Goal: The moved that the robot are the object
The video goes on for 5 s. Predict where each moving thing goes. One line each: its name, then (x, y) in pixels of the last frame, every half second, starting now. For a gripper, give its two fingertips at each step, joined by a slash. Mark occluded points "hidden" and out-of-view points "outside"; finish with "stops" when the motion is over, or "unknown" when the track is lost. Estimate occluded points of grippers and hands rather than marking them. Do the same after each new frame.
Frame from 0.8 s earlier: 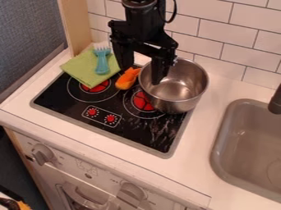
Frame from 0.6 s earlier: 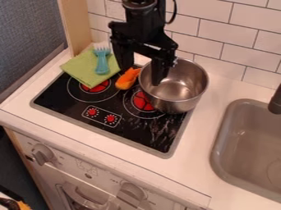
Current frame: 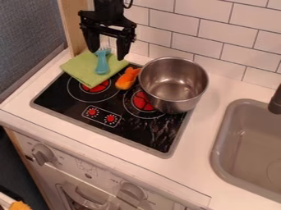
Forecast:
teal brush with white bristles: (102, 58) (102, 58) (102, 58) (102, 58) (100, 59) (95, 57) (92, 56) (90, 44) (80, 73) (80, 92) (82, 105)
black robot gripper: (94, 52)/(120, 60) (93, 55)/(119, 61) (90, 52)/(116, 58) (88, 53)/(114, 59) (81, 54)/(106, 60) (84, 58)/(102, 62) (86, 61)/(99, 64) (85, 47)/(98, 50) (75, 74)/(88, 78) (75, 94)/(88, 98) (74, 103)/(91, 110)

